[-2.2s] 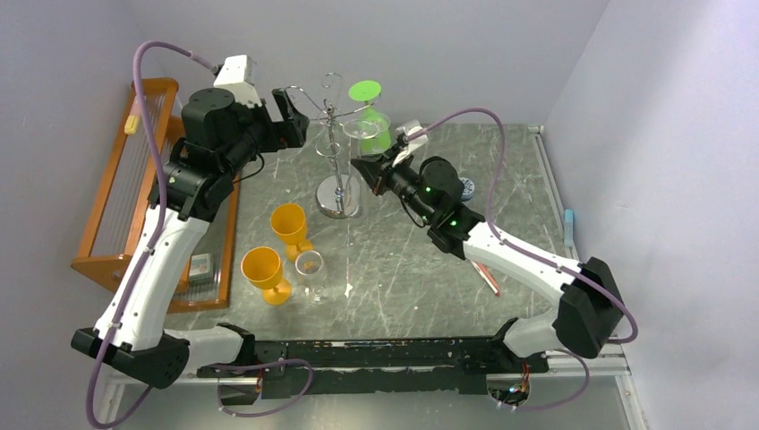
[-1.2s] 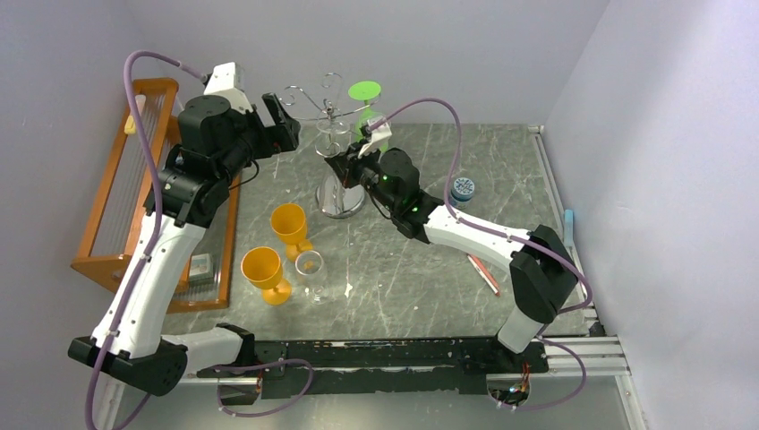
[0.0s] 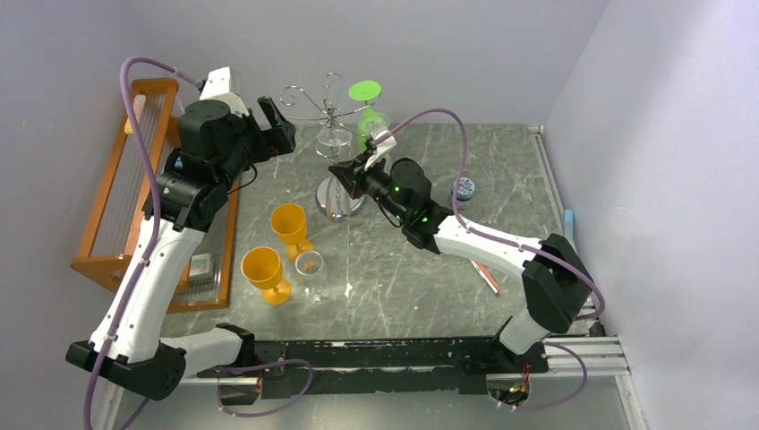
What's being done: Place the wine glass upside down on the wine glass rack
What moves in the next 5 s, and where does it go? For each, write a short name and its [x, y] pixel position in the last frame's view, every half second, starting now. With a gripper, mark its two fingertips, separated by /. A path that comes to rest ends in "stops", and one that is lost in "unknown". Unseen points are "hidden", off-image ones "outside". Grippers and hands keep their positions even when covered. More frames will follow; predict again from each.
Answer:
orange wine glass: [292, 230] [292, 230] [292, 230] [292, 230] [292, 230] [292, 230] [292, 230] [292, 230] [291, 229] [281, 202] [273, 155]
robot's left gripper: [253, 136]/[292, 127] [254, 138]/[292, 129] [252, 152]/[291, 144] [222, 166]/[262, 153] [147, 161]/[186, 135] [160, 162]/[199, 137] [158, 161]/[196, 135] [161, 160]/[199, 135] [169, 162]/[206, 136] [203, 168]/[231, 142] [230, 175]/[236, 142]
robot's right gripper: [333, 165]/[333, 165] [328, 173]/[339, 166] [338, 187]/[357, 175] [303, 232]/[321, 218] [265, 240]/[282, 228] [263, 241]/[276, 231] [259, 238]/[272, 228] [264, 233]/[278, 222] [272, 227]/[272, 227] [270, 190]/[270, 190] [270, 165]/[270, 165]

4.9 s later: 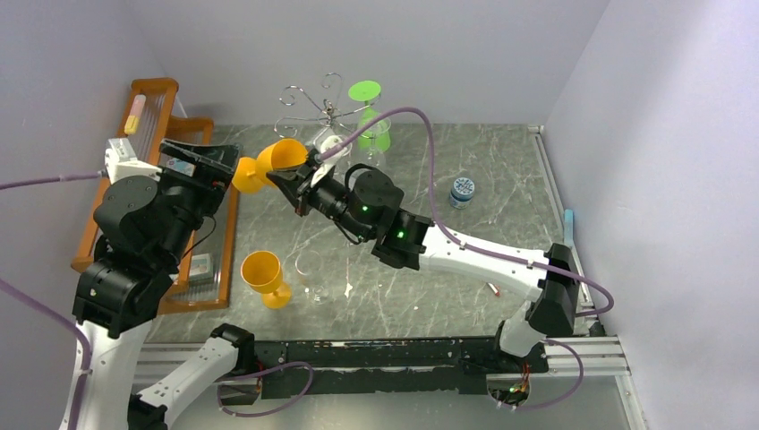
orange wine glass: [273, 163] [273, 138] [273, 135] [268, 140] [260, 141] [257, 148] [257, 157] [268, 160] [281, 161] [284, 157] [286, 157]
robot's left gripper: [224, 174]/[238, 144] [236, 176]/[231, 142] [251, 153]/[238, 118] [252, 138]/[243, 119] [232, 126]/[231, 125] [222, 128]/[222, 127] [236, 131]/[238, 131] [270, 134]/[272, 135] [285, 146]/[287, 147] [263, 158]/[292, 177] [262, 162]/[282, 155]
robot's right gripper: [269, 171]/[269, 171] [273, 150]/[273, 150] [281, 149]/[281, 149] [278, 154]/[278, 154] [279, 158]/[279, 158] [290, 193]/[309, 167] [314, 149]/[336, 132] [284, 140]/[301, 135] [279, 144]/[283, 145] stops

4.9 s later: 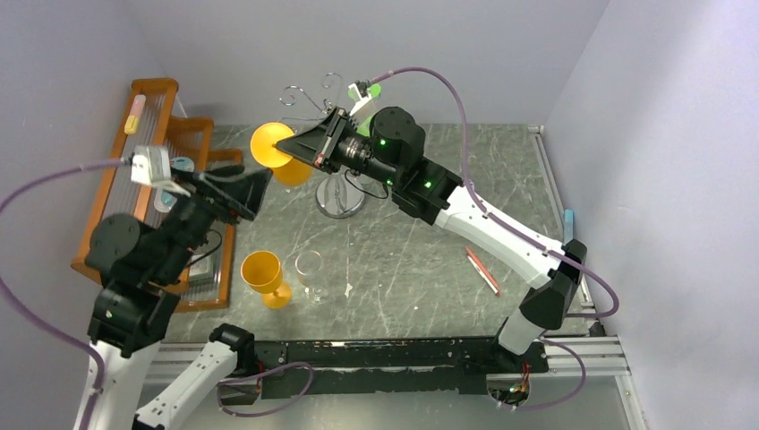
orange wine glass: [283, 157] [292, 158] [291, 159] [280, 158] [264, 155] [287, 160] [296, 155] [283, 141] [275, 138] [283, 154] [289, 159]
robot's left gripper: [243, 164]/[269, 167] [282, 171]/[293, 160] [271, 162]/[279, 151] [271, 149]/[271, 148] [258, 139]/[258, 139] [288, 146]/[288, 146] [299, 131]/[299, 131] [282, 114]/[282, 114] [273, 112]/[273, 112] [280, 130]/[280, 130] [279, 141]/[282, 134]
robot's right gripper: [279, 144]/[279, 144] [283, 150]/[283, 150] [285, 154]/[285, 154] [288, 150]/[288, 151] [303, 138]/[315, 144] [335, 136]/[349, 139] [355, 135]/[370, 136] [363, 133]/[378, 134] [363, 132]/[379, 133] [360, 140]/[376, 141] [357, 153]/[376, 151]

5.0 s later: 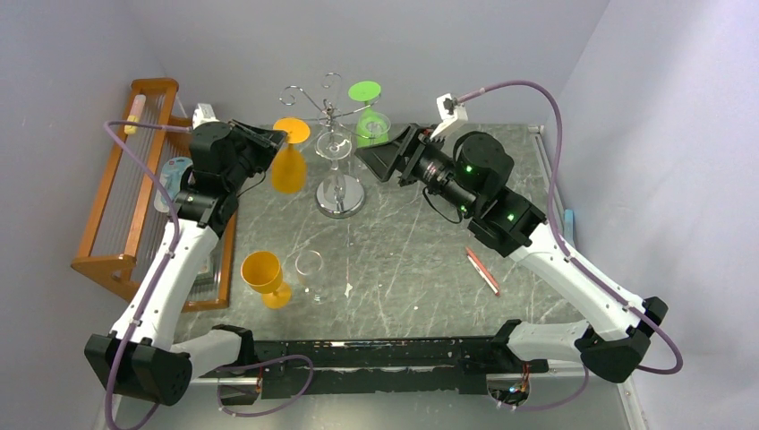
clear wine glass: [312, 273] [312, 273] [312, 273] [312, 273] [312, 273] [331, 255] [326, 219] [301, 203] [289, 195] [286, 193] [282, 192]
robot's left gripper: [280, 139]/[282, 133] [258, 163]/[274, 141] [212, 177]/[244, 156] [203, 177]/[238, 157] [203, 178]/[237, 157] [238, 198]/[264, 176] [262, 221]/[275, 190] [277, 219]/[278, 191] [266, 200]/[262, 184] [261, 183]/[260, 180] [255, 175]/[254, 173]
robot's right gripper: [357, 150]/[376, 149] [342, 195]/[362, 180] [295, 287]/[304, 264] [293, 286]/[303, 271] [299, 283]/[301, 280] [323, 268]/[323, 268] [326, 225]/[326, 225] [307, 212]/[307, 212] [298, 206]/[298, 206] [297, 208]/[297, 208] [295, 223]/[304, 212]

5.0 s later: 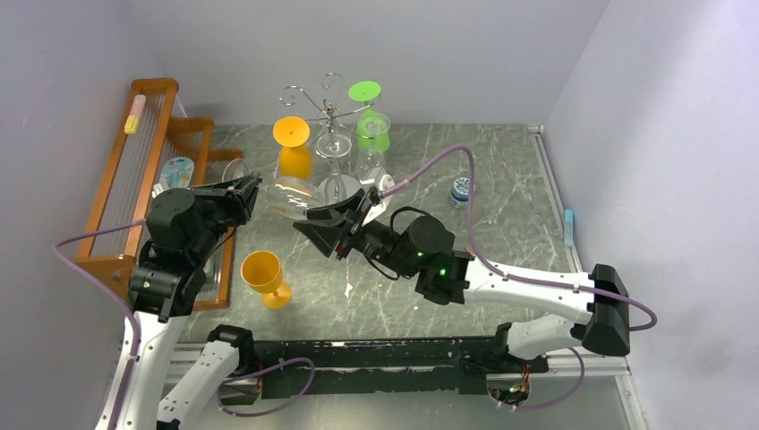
clear wine glass: [283, 192] [268, 191] [269, 193] [282, 200] [289, 204] [292, 205] [294, 206] [301, 205] [318, 201] [331, 203] [330, 206]
robot's left gripper: [255, 176]/[255, 174] [235, 163]/[235, 162] [257, 155]/[258, 155] [283, 159]/[284, 159] [290, 164]/[291, 164] [288, 164]/[289, 165] [297, 170]/[298, 170] [294, 168]/[300, 175] [280, 167]/[292, 179] [287, 156]/[291, 139] [304, 168]/[305, 149]
robot's right gripper: [295, 221]/[302, 212] [320, 237]/[337, 212] [292, 205]/[311, 179] [276, 203]/[287, 190] [276, 199]/[281, 191] [287, 201]/[300, 184] [281, 196]/[287, 189] [287, 190]/[287, 190] [307, 183]/[308, 182] [322, 181]/[322, 181] [319, 185]/[320, 185]

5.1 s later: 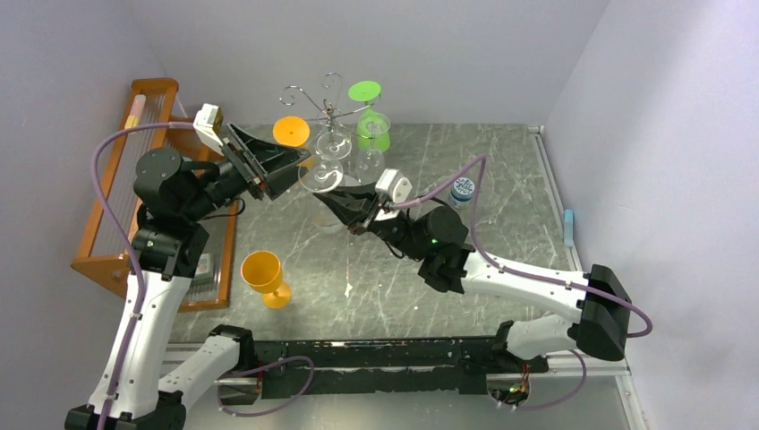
clear wine glass: [330, 207] [327, 207] [314, 203] [281, 186] [257, 161] [258, 135] [269, 118] [281, 111] [287, 107] [285, 112] [288, 116]
robot's left gripper: [306, 168]/[307, 151] [310, 171]/[311, 165] [310, 170]/[310, 170] [280, 155]/[280, 155] [255, 132]/[255, 131] [258, 97]/[259, 97] [282, 85]/[283, 85] [291, 79]/[292, 78] [293, 76]/[293, 75] [275, 86]/[276, 86] [277, 96]/[279, 93]
robot's right gripper: [318, 187]/[318, 186] [312, 194]/[312, 194] [312, 195]/[313, 194] [312, 211]/[329, 183] [336, 216]/[352, 190] [345, 221]/[361, 196] [346, 220]/[363, 195] stops

